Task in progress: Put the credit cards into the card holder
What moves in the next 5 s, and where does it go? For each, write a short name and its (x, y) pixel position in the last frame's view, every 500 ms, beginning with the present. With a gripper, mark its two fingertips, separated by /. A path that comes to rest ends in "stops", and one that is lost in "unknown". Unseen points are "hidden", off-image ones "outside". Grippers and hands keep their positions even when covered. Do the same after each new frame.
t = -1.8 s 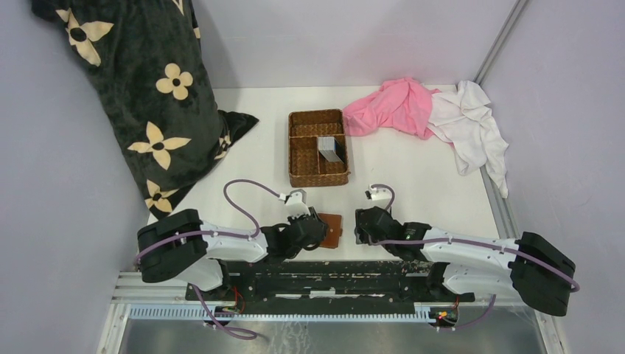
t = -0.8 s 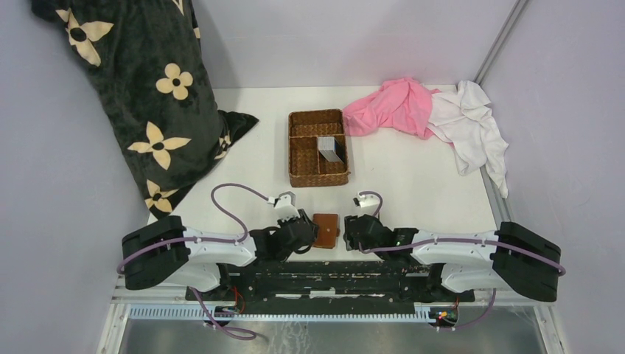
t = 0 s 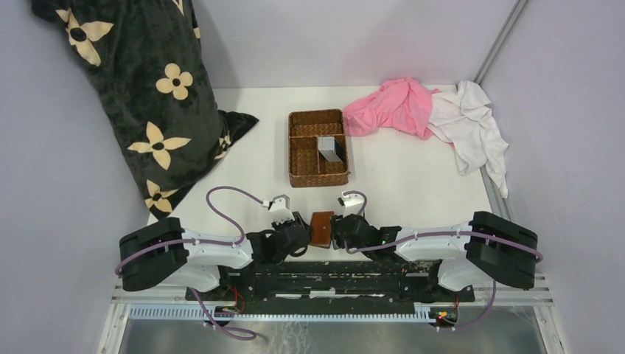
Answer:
brown leather card holder: (321, 229) (322, 226) (325, 224) (326, 223) (328, 222) (332, 221) (336, 219) (341, 217) (345, 216) stops
robot's left gripper: (304, 229)/(311, 227) (307, 227)/(314, 225) (311, 226)/(318, 225) (312, 227)/(319, 225) (313, 226)/(319, 224) (315, 226)/(322, 223) (320, 224)/(326, 222) (328, 222)/(334, 220) (330, 221)/(336, 219) stops
robot's right gripper: (331, 235)/(345, 230) (331, 229)/(343, 225) (338, 225)/(341, 224) (342, 223)/(343, 223) (349, 219)/(350, 219) (346, 219)/(354, 218) (348, 217)/(357, 216) (353, 209)/(364, 209) (357, 208)/(367, 211) (355, 208)/(363, 211) (352, 207)/(360, 211)

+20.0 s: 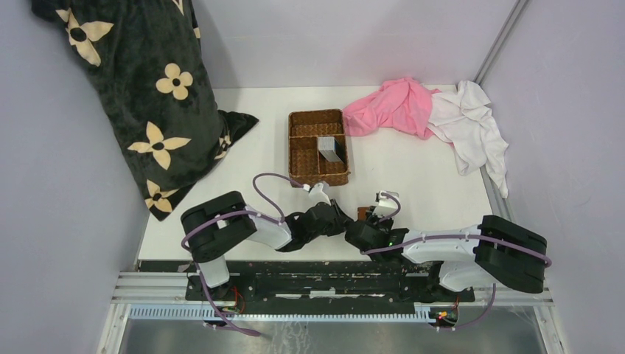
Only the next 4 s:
robot's left gripper: (347, 222)/(351, 221) (340, 223)/(345, 222) (341, 223)/(345, 223) (344, 226)/(349, 226) (346, 227)/(351, 227) (322, 217)/(327, 216) (272, 184)/(279, 182) (249, 171)/(256, 169) (247, 171)/(256, 168)
robot's right gripper: (369, 218)/(373, 218) (367, 219)/(375, 219) (361, 210)/(370, 210) (380, 216)/(394, 219) (386, 219)/(398, 223) (398, 198)/(412, 204) (429, 183)/(445, 192) (428, 178)/(454, 192) (432, 177)/(458, 192)

